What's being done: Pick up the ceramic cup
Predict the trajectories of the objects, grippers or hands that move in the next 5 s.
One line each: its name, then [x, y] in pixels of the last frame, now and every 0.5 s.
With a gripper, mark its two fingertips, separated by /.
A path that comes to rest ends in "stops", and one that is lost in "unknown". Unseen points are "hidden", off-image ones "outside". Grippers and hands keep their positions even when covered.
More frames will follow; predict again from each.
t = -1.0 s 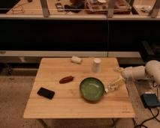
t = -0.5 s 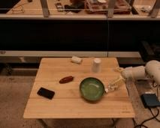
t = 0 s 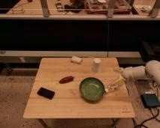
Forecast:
white cup: [96, 65] [96, 65] [96, 65] [96, 65] [96, 64] [95, 63] [94, 61] [94, 60] [94, 60] [93, 61] [91, 63]
robot's right gripper: [110, 83]/[113, 70] [110, 83]/[113, 70] [110, 83]/[113, 70] [110, 83]/[113, 70] [110, 83]/[113, 70] [98, 74]/[103, 63] [88, 61]/[95, 52] [97, 56]/[105, 47] [95, 61]/[102, 51] [93, 62]/[99, 52] [89, 64]/[92, 55]

